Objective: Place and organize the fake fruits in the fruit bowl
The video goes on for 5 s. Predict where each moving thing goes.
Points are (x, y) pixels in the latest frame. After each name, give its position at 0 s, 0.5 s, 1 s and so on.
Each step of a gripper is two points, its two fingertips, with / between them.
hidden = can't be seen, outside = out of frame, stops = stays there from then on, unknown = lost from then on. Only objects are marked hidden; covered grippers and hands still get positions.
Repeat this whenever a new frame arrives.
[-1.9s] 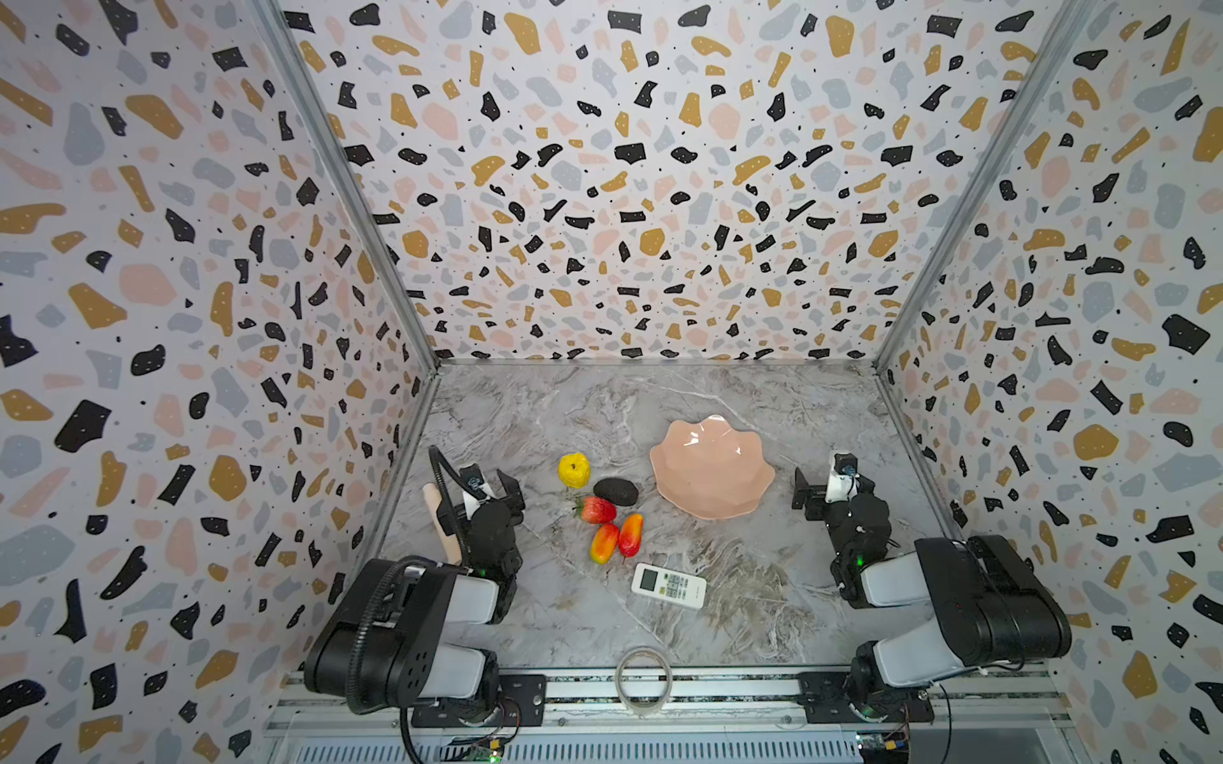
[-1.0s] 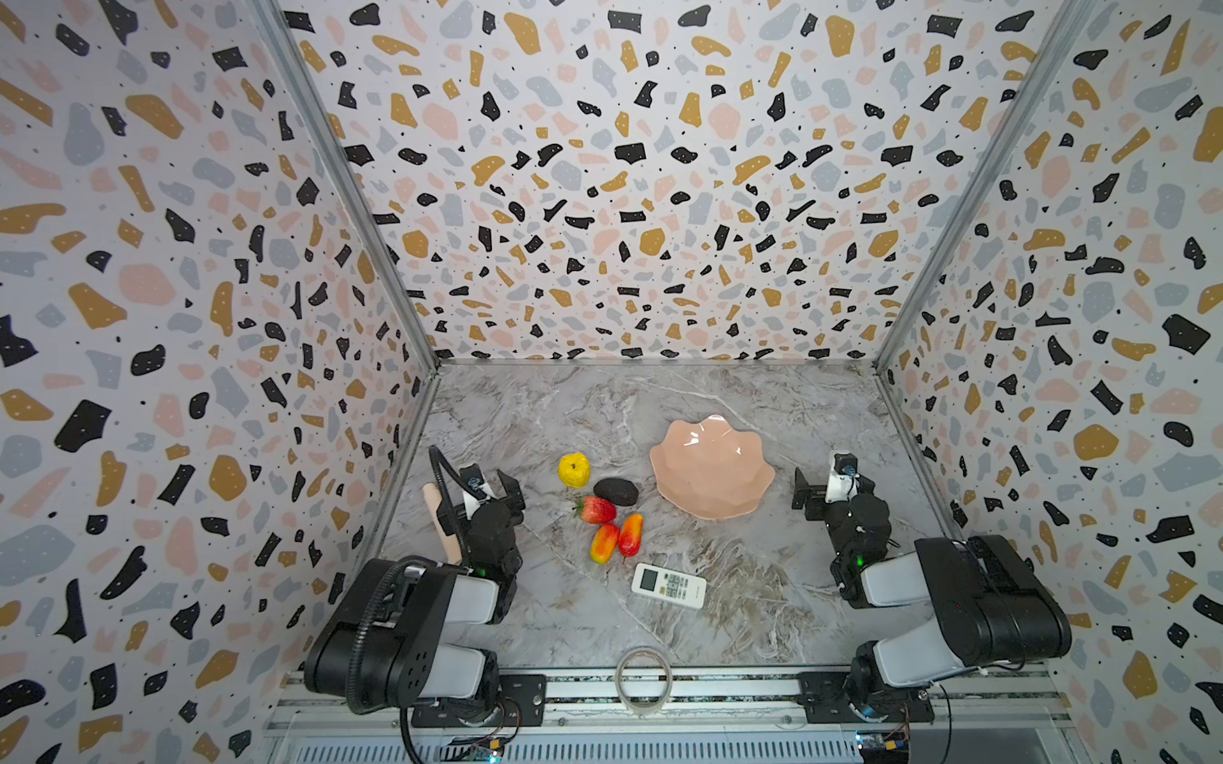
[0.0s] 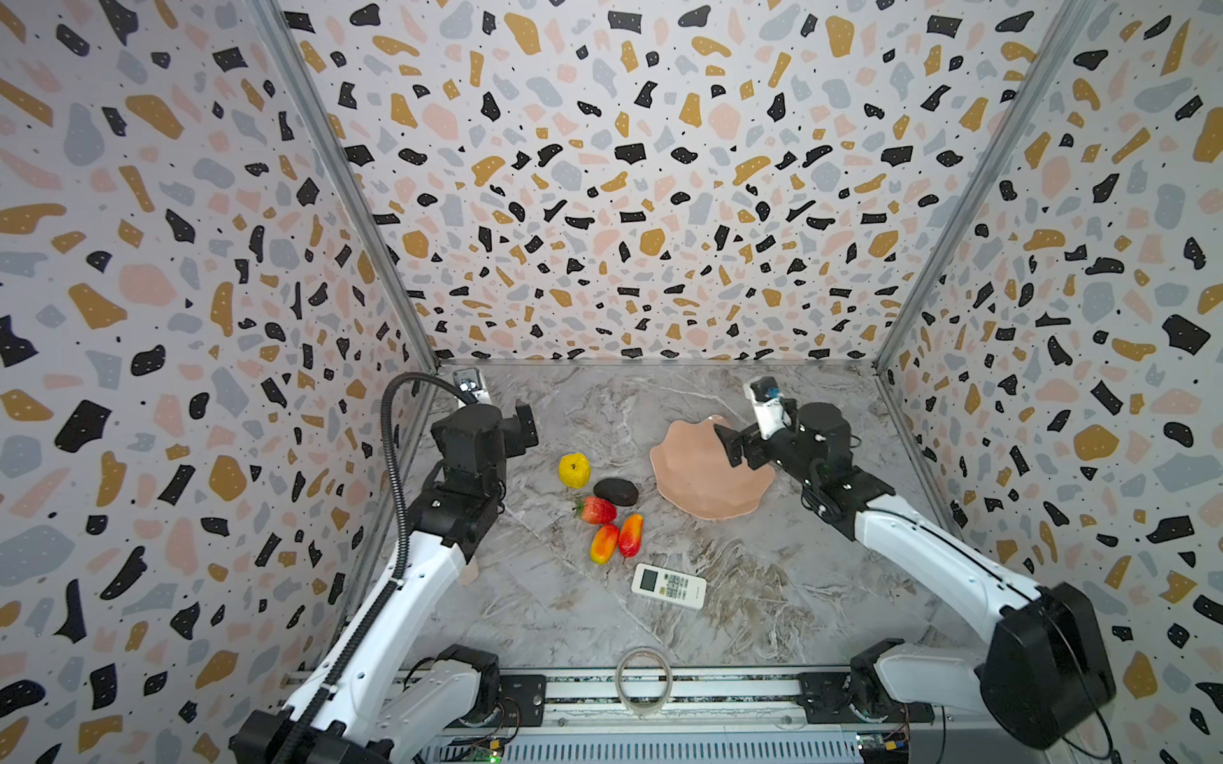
yellow apple: (573, 468) (573, 468) (573, 468) (620, 462) (666, 456) (713, 451) (709, 456) hidden (707, 470) stops
left gripper: (472, 407)/(522, 401) (512, 439)/(556, 437) (495, 437)/(537, 435) stops
right gripper: (715, 426)/(761, 413) (594, 437)/(625, 414) (564, 478)/(585, 458) (611, 471)/(632, 455) (658, 465)/(680, 451) (705, 458)/(728, 447) (700, 464)/(724, 452) (691, 466)/(723, 453) (650, 455)/(686, 435) (608, 489)/(629, 464) (610, 500)/(625, 479)

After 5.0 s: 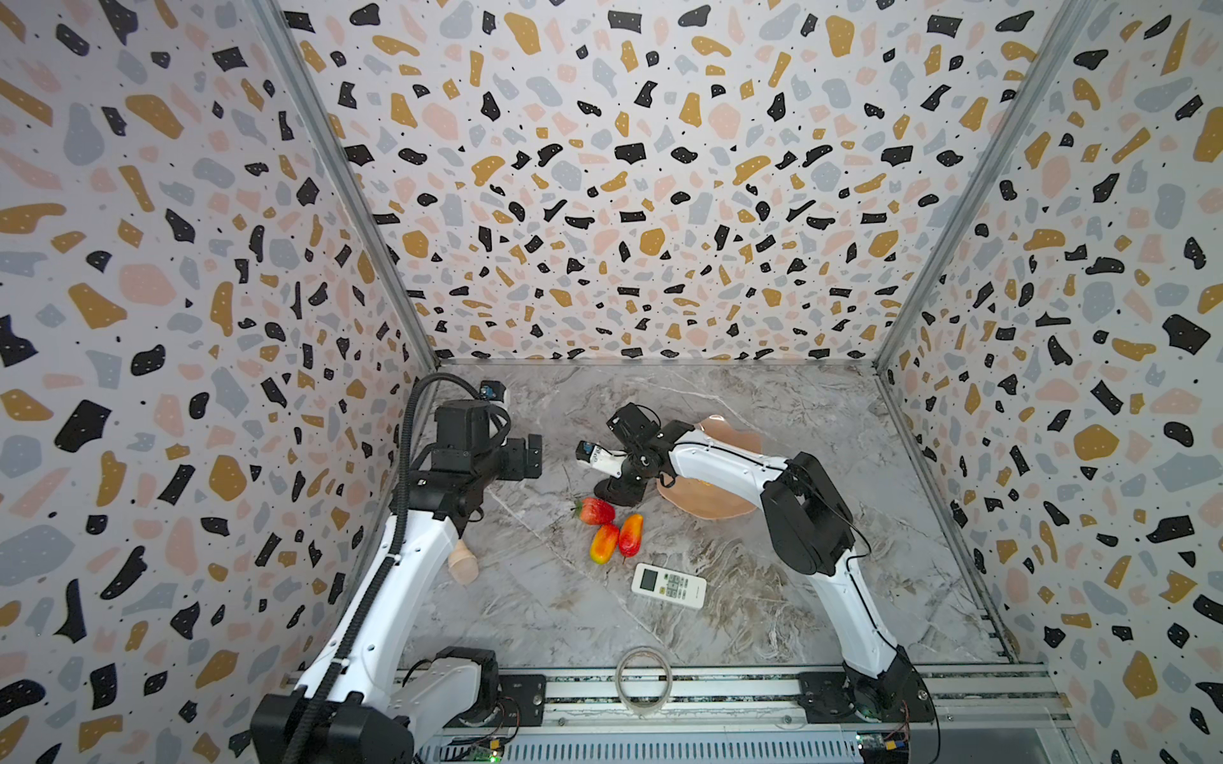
dark avocado: (615, 491) (620, 471) (631, 461) (653, 467) (674, 473) (684, 479) (689, 481) stops
right gripper: (610, 500)/(625, 479) (616, 481)/(631, 460) (628, 472)/(643, 451) (649, 478)/(664, 457) (670, 485)/(685, 464) (680, 490)/(697, 469) (670, 493)/(691, 471) (654, 494)/(676, 470) (633, 498)/(658, 473) (599, 515)/(621, 489) (585, 520)/(606, 497)

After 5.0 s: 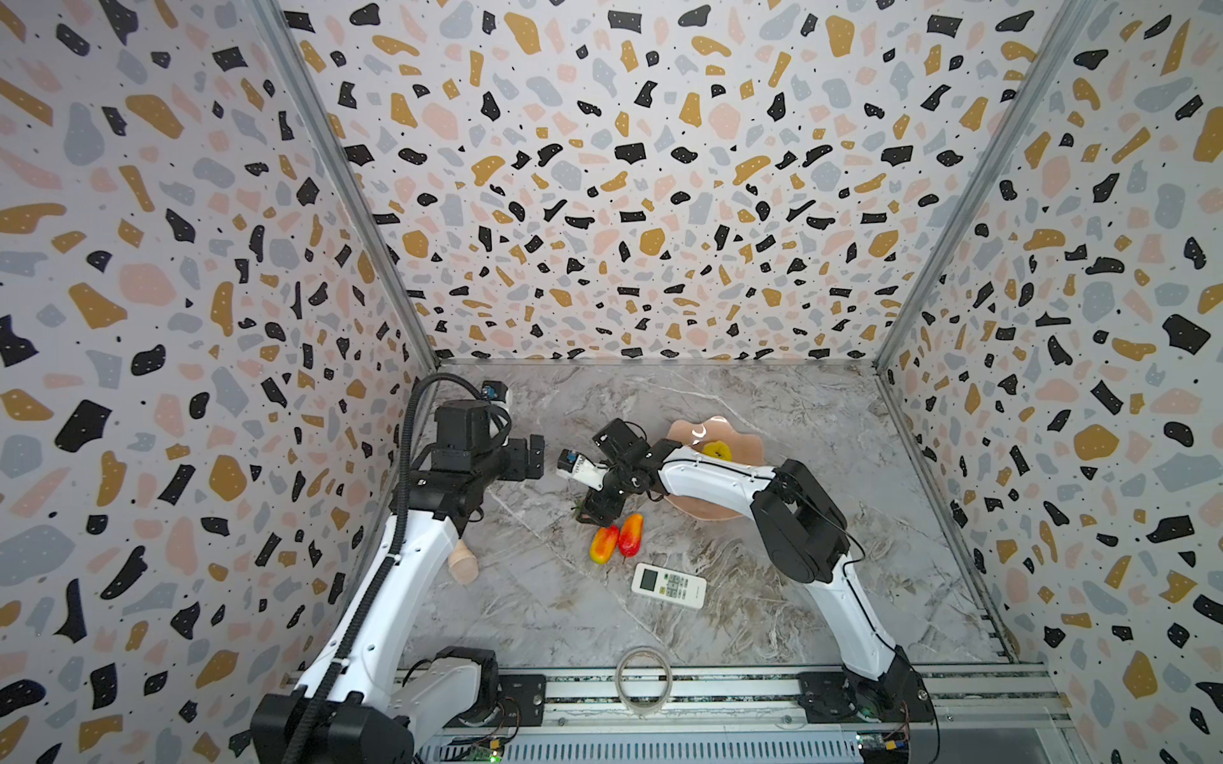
red strawberry: (594, 510) (594, 507) (625, 468) hidden hidden (734, 474) stops
right gripper: (585, 520)/(606, 497) (588, 515)/(604, 495) (619, 477)/(636, 456) (703, 462)/(727, 452) (728, 459)/(756, 453) (734, 457)/(766, 453) (691, 463)/(727, 450) (629, 492)/(664, 471) (595, 561)/(615, 530) stops

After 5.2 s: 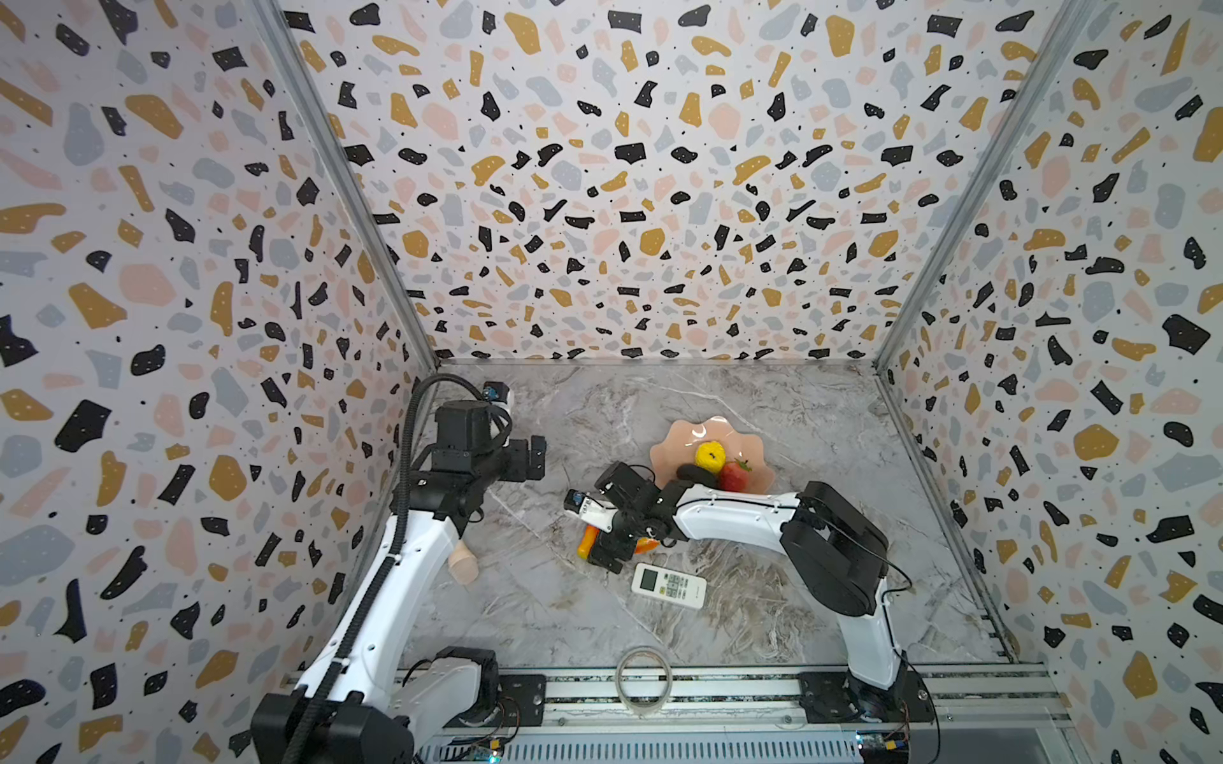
orange-red mango: (592, 542) (590, 540) (592, 528) (624, 483) (678, 441) (684, 447) hidden hidden (686, 449) stops
right gripper: (590, 562)/(608, 529) (583, 554)/(599, 528) (587, 540)/(601, 518) (618, 496)/(634, 474) (671, 452)/(688, 433) (674, 456)/(695, 436) (664, 458)/(689, 435) (641, 504)/(660, 475) (628, 554)/(638, 522) (634, 554)/(642, 527) (634, 542)/(642, 520)

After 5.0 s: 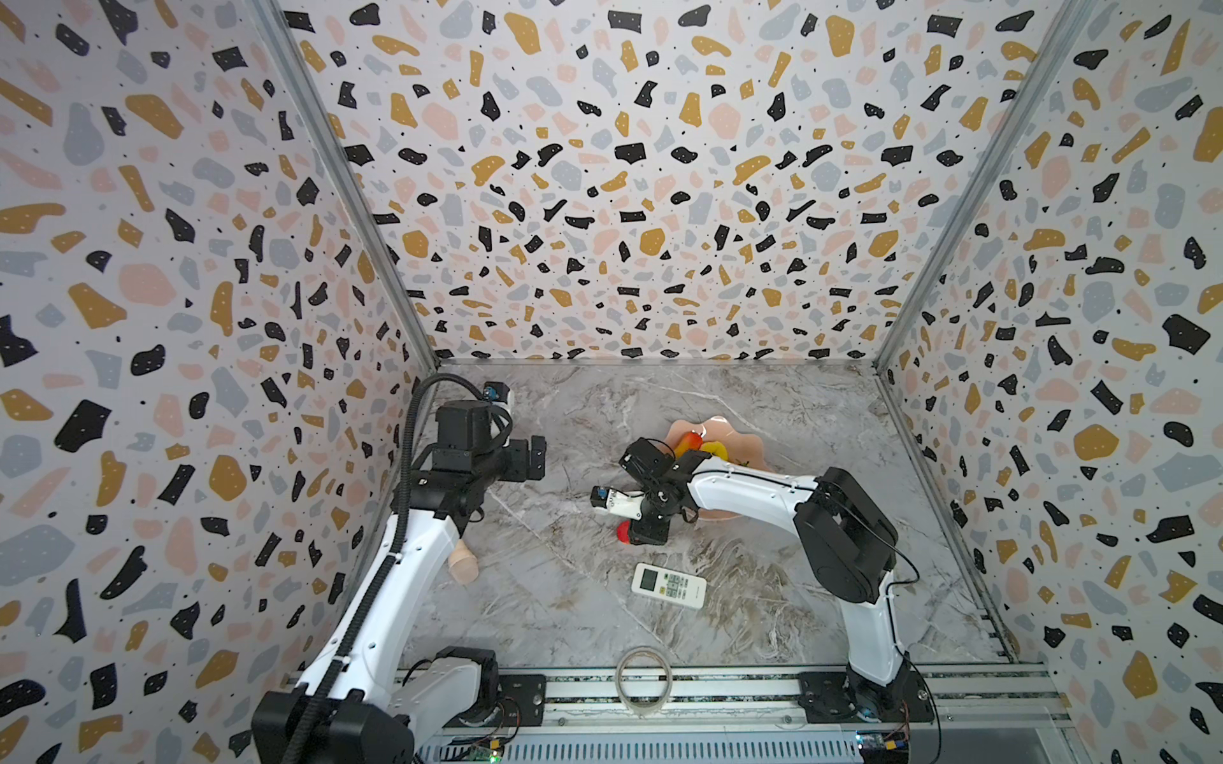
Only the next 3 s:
orange-red mango: (636, 531) (659, 474) (686, 483) stops
left gripper: (499, 439)/(541, 437) (499, 439)/(541, 437) (499, 439)/(541, 437) (499, 439)/(541, 437) (492, 436)/(540, 433) (473, 467)/(529, 460) (456, 489)/(506, 483)
right gripper: (634, 542)/(642, 520) (657, 485)/(671, 462) (679, 492)/(694, 471) (676, 488)/(700, 465) (783, 437)/(835, 440) (814, 483)/(871, 491) (804, 469)/(856, 475)

